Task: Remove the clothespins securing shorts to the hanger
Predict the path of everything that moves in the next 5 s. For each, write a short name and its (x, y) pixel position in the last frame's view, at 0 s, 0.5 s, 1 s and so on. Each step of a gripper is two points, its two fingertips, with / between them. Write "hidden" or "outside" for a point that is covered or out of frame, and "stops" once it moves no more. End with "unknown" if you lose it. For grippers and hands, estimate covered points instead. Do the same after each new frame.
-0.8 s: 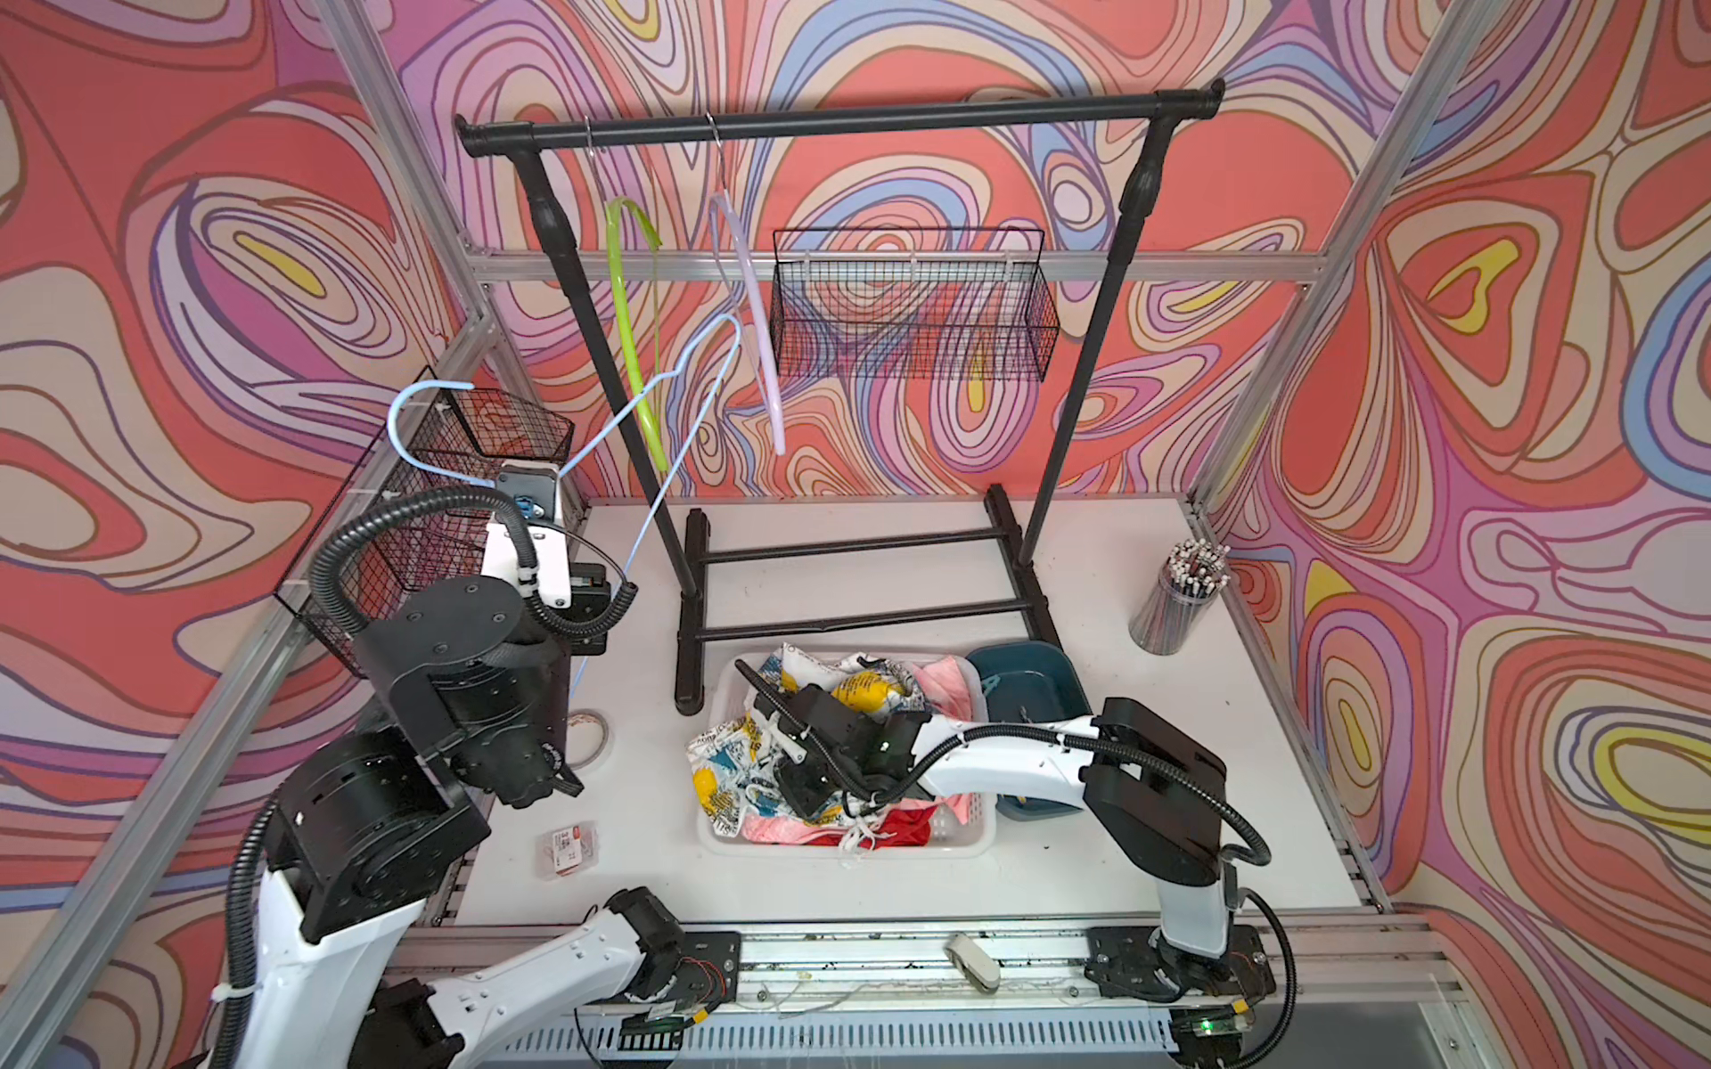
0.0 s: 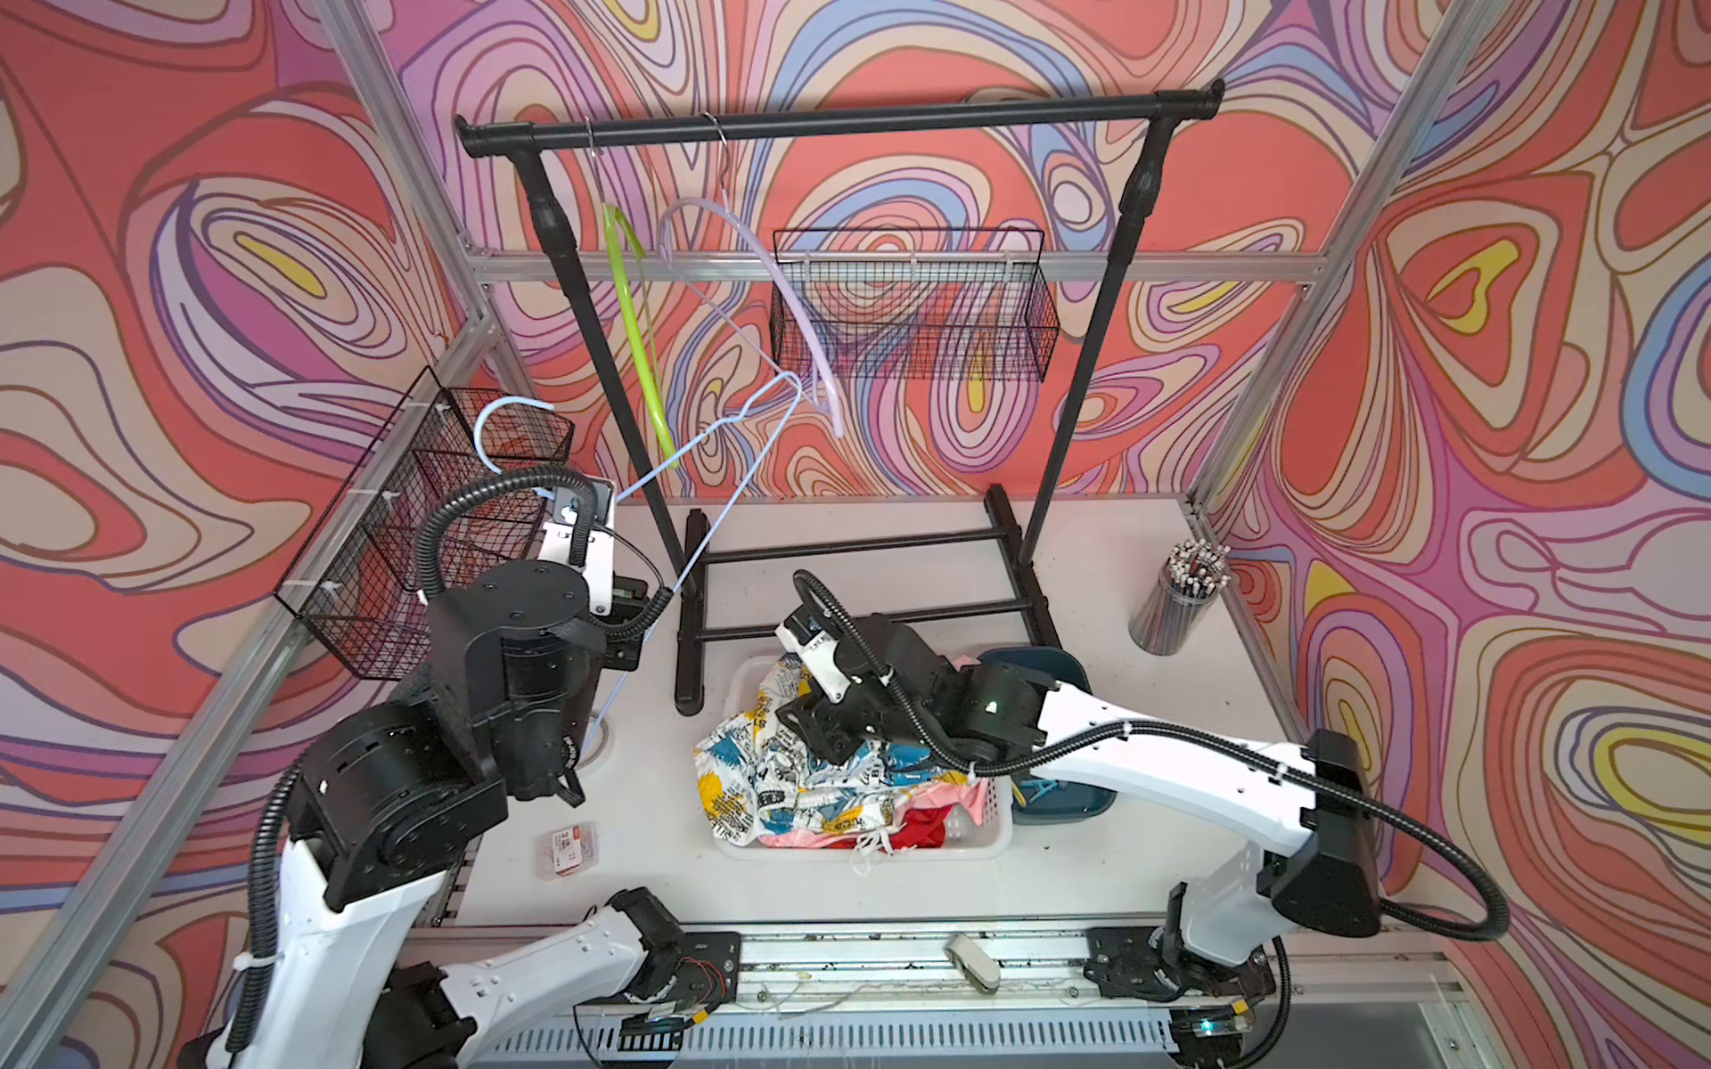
light blue wire hanger: (650, 505) (700, 564) (743, 604) (781, 617) (807, 612) (824, 546) (840, 480) (864, 387) (880, 288) (882, 261) (891, 291)
lilac plastic hanger: (757, 289) (762, 283) (757, 289) (749, 294) (746, 299) (731, 299) (717, 299) stops
robot's left gripper: (599, 547)/(602, 547) (665, 569)/(667, 570) (716, 589)/(718, 590) (766, 599)/(768, 600) (788, 612)/(803, 629) (767, 656)/(775, 666) (777, 633)/(778, 634) (824, 469)/(826, 470) (839, 378)/(842, 378) (860, 380)/(863, 381) (830, 434)/(909, 468)
robot's right gripper: (780, 714)/(809, 687) (962, 541)/(1009, 518) (889, 570)/(925, 523) (879, 573)/(881, 569) (937, 580)/(937, 580) (982, 555)/(982, 555) (983, 545)/(1024, 501) (1013, 544)/(1070, 525) (1005, 549)/(1059, 533) (991, 533)/(1041, 518) (987, 517)/(1035, 504)

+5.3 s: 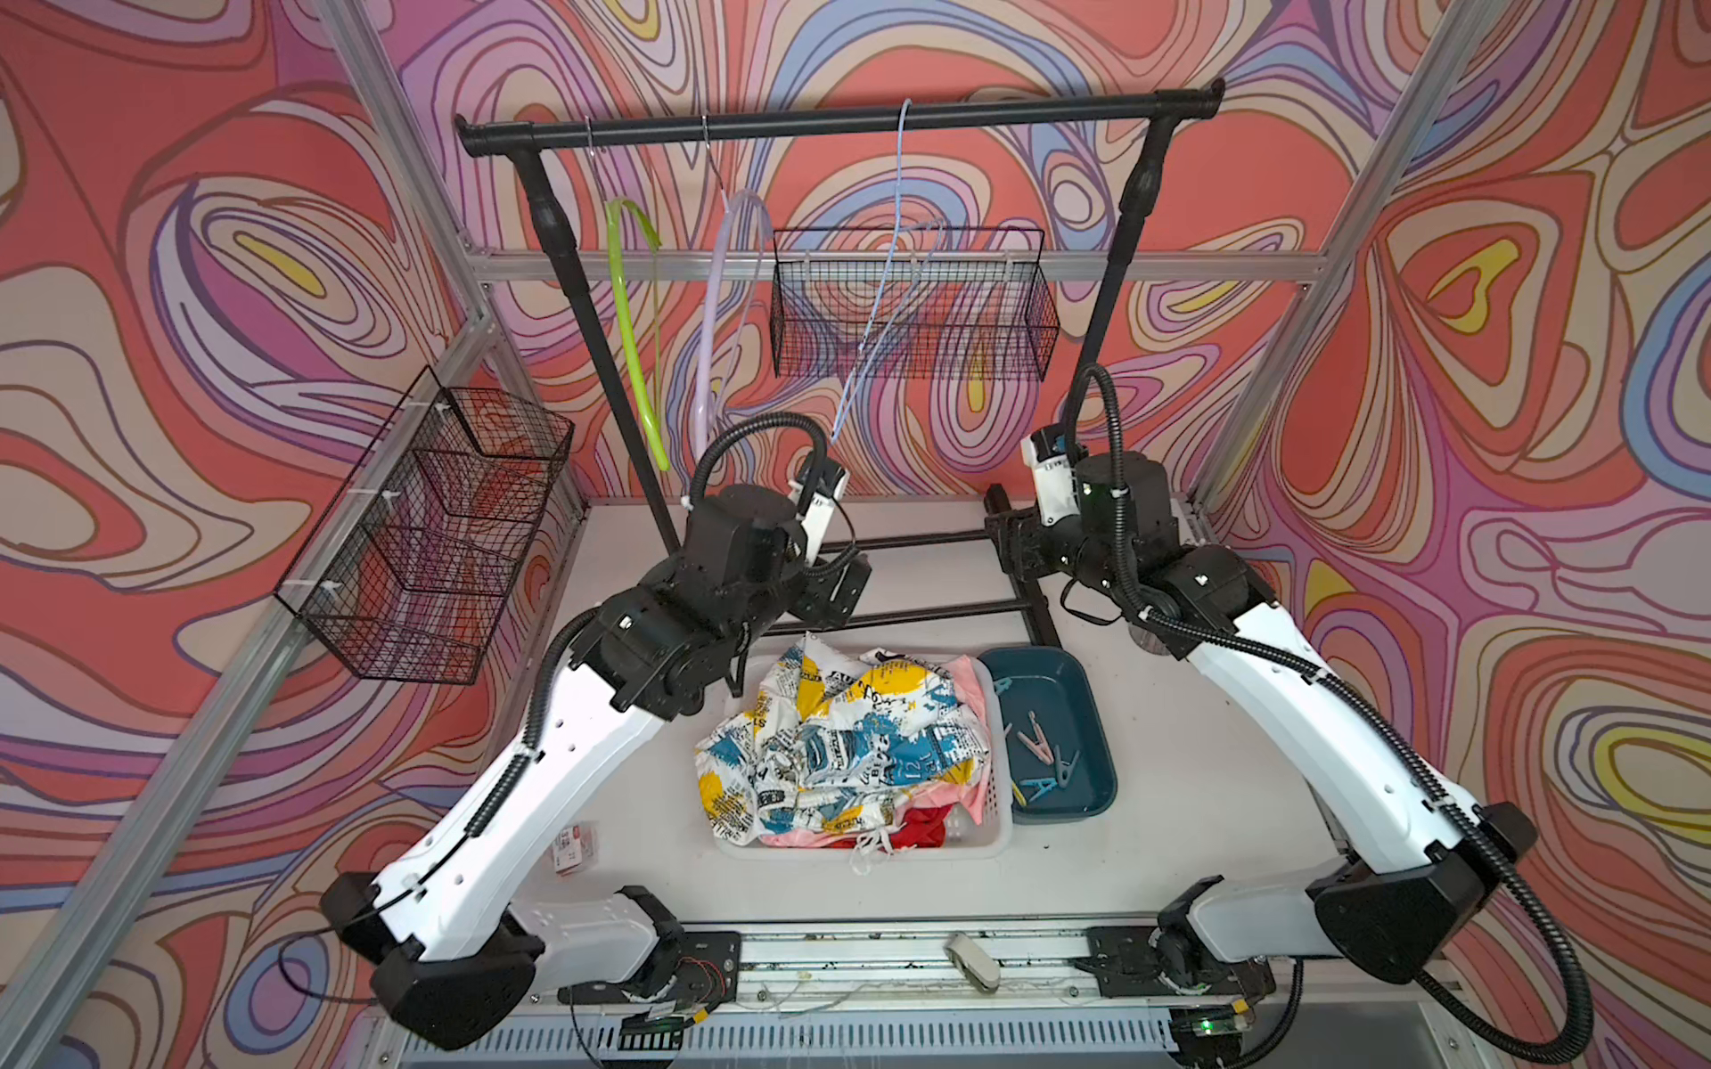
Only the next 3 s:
robot's left gripper: (784, 516)/(861, 558) (737, 646)/(804, 676) (651, 631)/(715, 616) (628, 669)/(685, 649) (661, 660)/(725, 657) stops
robot's right gripper: (988, 522)/(1036, 509) (1021, 563)/(1067, 556) (1076, 594)/(1121, 596) (1096, 618)/(1137, 625) (1084, 629)/(1140, 635) stops

